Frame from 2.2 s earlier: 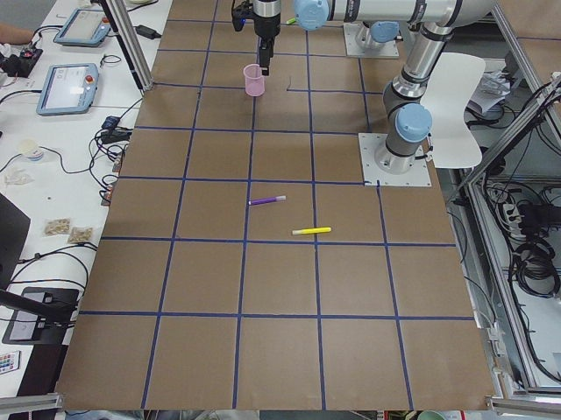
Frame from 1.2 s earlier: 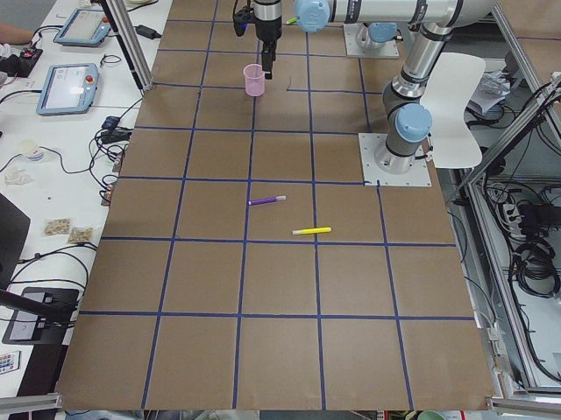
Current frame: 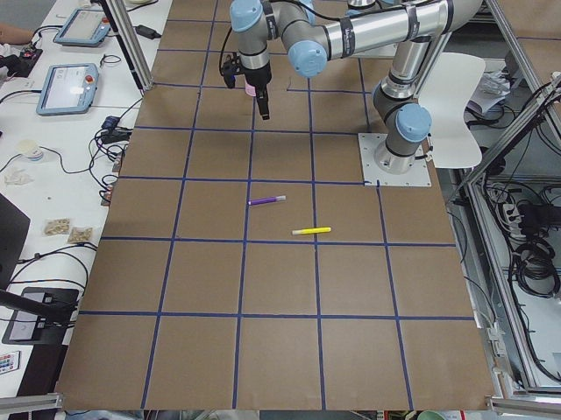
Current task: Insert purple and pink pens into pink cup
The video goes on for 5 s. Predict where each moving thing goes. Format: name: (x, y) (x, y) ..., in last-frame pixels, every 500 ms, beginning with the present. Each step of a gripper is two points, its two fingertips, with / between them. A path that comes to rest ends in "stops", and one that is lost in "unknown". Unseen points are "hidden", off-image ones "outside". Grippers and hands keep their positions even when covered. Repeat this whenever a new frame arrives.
purple pen: (266, 200) (266, 200) (266, 200) (266, 200) (266, 200) (267, 200) (267, 200) (264, 197) (258, 187) (254, 175) (250, 163)
pink pen: hidden hidden hidden (278, 6) (278, 6) (278, 6) (278, 6) (278, 4) (274, 1) (265, 2) (256, 3)
robot's left gripper: (266, 121)/(264, 102) (256, 154)/(252, 134) (250, 188)/(247, 167) (248, 206)/(245, 185) (250, 211)/(247, 191) (254, 211)/(251, 195) (253, 206)/(253, 202) (252, 204)/(251, 200) (238, 189)/(238, 185) (231, 169)/(231, 165) (231, 163)/(231, 159)
robot's right gripper: outside outside outside (281, 3)/(267, 3) (280, 3)/(267, 3) (281, 5)/(270, 5) (279, 6)/(273, 7) (277, 5)/(275, 5) outside outside outside

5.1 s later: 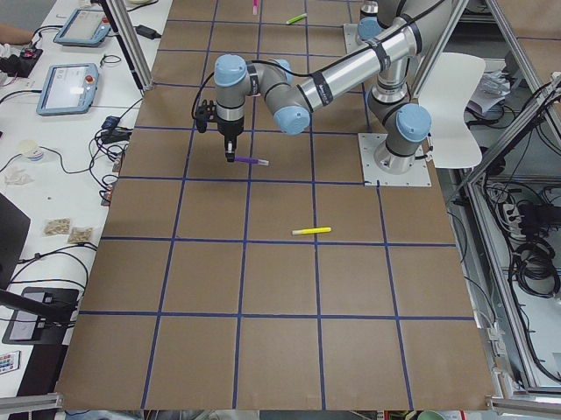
purple pen: (249, 161) (249, 157) (248, 152) (247, 148) (245, 144) (243, 140) (240, 136) (238, 128) (231, 97) (229, 70) (239, 58)
pink pen: (255, 3) (257, 19) (258, 34) hidden hidden hidden hidden (252, 76) stops
robot's left gripper: (231, 162)/(231, 158) (232, 157)/(232, 153) (231, 153)/(231, 150) (228, 147)/(229, 144) (227, 145)/(228, 141) (226, 144)/(226, 141) (226, 145)/(226, 142) (220, 129)/(221, 126) (210, 93)/(210, 89) (215, 71)/(214, 67) (227, 59)/(226, 56)
robot's right gripper: outside (256, 18)/(252, 18) (262, 29)/(258, 29) (262, 35)/(258, 34) (263, 48)/(260, 47) (261, 54)/(257, 53) (265, 50)/(252, 48) (262, 18)/(242, 13) outside outside outside

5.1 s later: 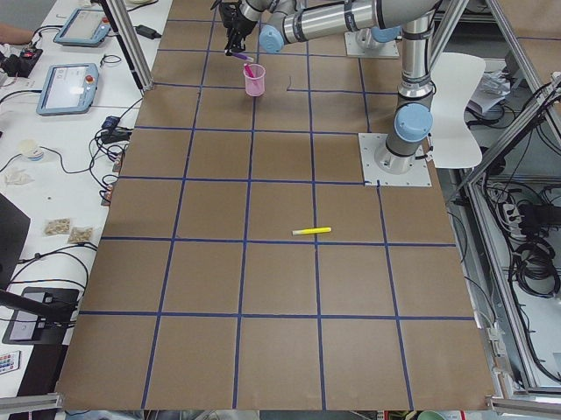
purple pen: (241, 56) (244, 61) (247, 67) (250, 70) (251, 72) stops
robot's left gripper: (228, 57)/(226, 54) (229, 62)/(228, 59) (232, 68)/(231, 65) (235, 70)/(234, 67) (236, 70)/(236, 67) (238, 73)/(235, 60) (236, 70)/(232, 53) (230, 84)/(228, 67) (242, 88)/(243, 71) (260, 85)/(262, 67) (265, 85)/(266, 67)

